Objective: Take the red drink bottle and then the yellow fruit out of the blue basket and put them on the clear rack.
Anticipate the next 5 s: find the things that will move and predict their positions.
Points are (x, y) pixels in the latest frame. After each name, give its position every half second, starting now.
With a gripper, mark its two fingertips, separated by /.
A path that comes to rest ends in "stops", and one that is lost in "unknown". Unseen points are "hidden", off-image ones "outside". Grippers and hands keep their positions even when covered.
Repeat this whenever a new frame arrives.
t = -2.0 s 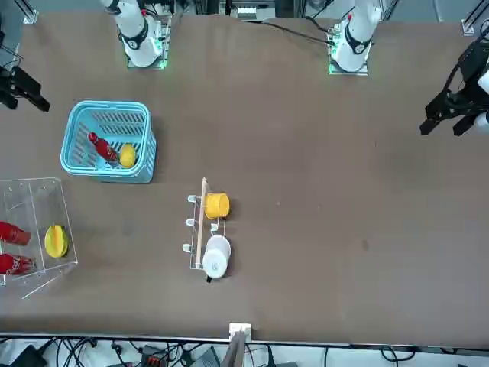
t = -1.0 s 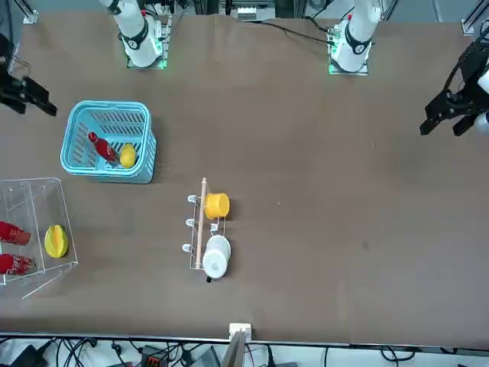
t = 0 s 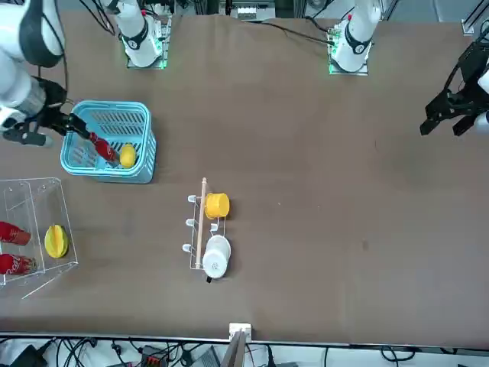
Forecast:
red drink bottle: (105, 150) (105, 150) (105, 150) (105, 150) (105, 150) (105, 150) (92, 143) (76, 135) (59, 126) (28, 128) (12, 146)
left gripper: (88, 137)/(64, 134) (97, 137)/(74, 134) (101, 139)/(81, 137) (102, 141)/(84, 140) (102, 142)/(87, 141) (101, 143)/(90, 141) (86, 134)/(75, 133) (65, 123)/(53, 122) (45, 111)/(32, 111) (11, 111)/(1, 111) outside

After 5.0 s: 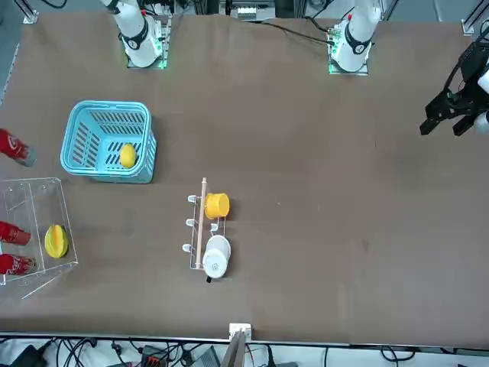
red drink bottle: (12, 146) (2, 171) (1, 182) (6, 187) (5, 187) (3, 190) (3, 192) stops

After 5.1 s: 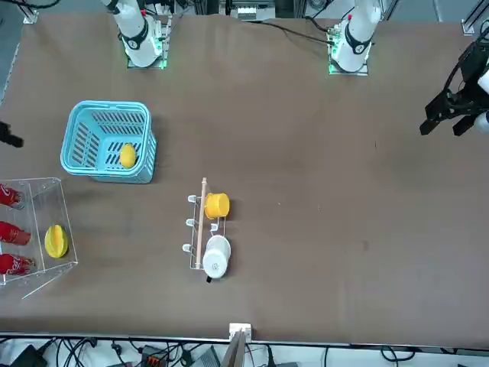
yellow lemon: (128, 155) (128, 155) (128, 155) (128, 155) (128, 155) (128, 155) (127, 155) (127, 156) (123, 155) (113, 149) (102, 144)
left gripper: (22, 144)/(0, 151) (66, 140)/(42, 145) (105, 140)/(83, 142) (122, 145)/(101, 146) (131, 149)/(112, 148) (134, 152)/(115, 151) (135, 154)/(117, 153) (137, 157)/(119, 155) (134, 156)/(116, 154) (124, 149)/(105, 148) (114, 143)/(93, 142)

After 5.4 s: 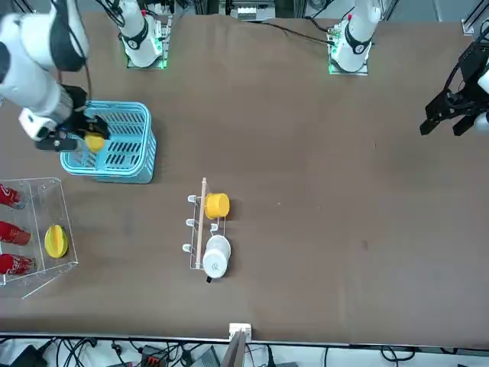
yellow lemon: (94, 140) (64, 149) (50, 154) hidden hidden hidden hidden hidden hidden hidden hidden
left gripper: (107, 138)/(84, 138) (79, 146)/(55, 147) (65, 161)/(40, 164) (66, 183)/(42, 186) (63, 194)/(41, 197) (62, 197)/(40, 200) (62, 198)/(40, 201) (62, 198)/(39, 201) (63, 197)/(36, 202) (60, 198)/(32, 202) (51, 193)/(22, 198)

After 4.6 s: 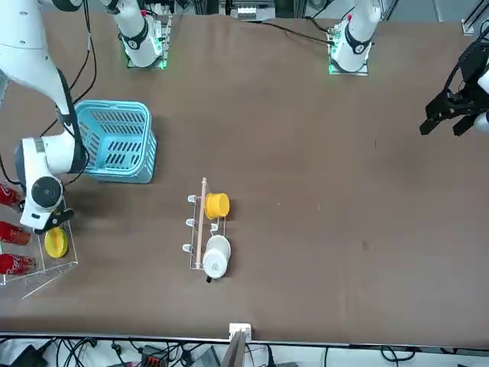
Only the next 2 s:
left gripper: (59, 198)/(31, 203) (48, 191)/(19, 196) (37, 184)/(7, 190) (33, 157)/(0, 161) (33, 148)/(0, 149)

